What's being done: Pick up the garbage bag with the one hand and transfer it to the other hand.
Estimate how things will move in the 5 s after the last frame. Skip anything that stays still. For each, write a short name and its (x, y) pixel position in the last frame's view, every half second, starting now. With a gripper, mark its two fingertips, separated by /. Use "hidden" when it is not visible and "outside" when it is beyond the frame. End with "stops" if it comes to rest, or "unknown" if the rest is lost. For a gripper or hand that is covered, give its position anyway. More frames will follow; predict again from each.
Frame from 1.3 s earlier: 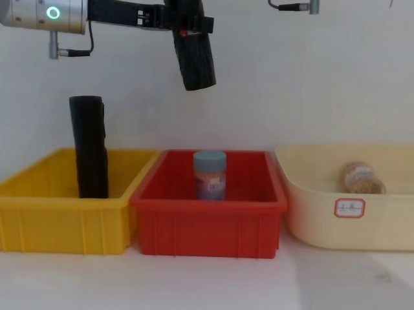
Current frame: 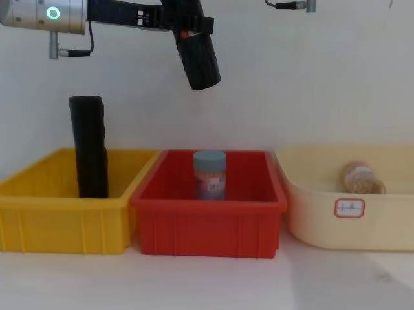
black garbage bag roll with red label: (190, 28) (190, 28) (190, 28) (191, 28) (192, 28) (192, 29) (193, 29) (188, 34) (194, 39) (206, 42) (217, 43)

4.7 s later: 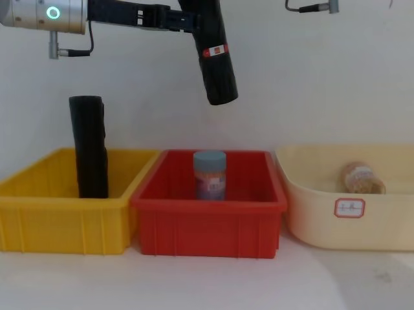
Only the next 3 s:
black garbage bag roll with red label: (210, 43) (223, 44) (244, 47) (282, 57) (319, 88) (353, 131) (387, 174)
robot's right gripper: outside outside outside (255, 12)/(272, 3) (289, 26)/(311, 14) (298, 33)/(330, 15) (302, 34)/(334, 16)

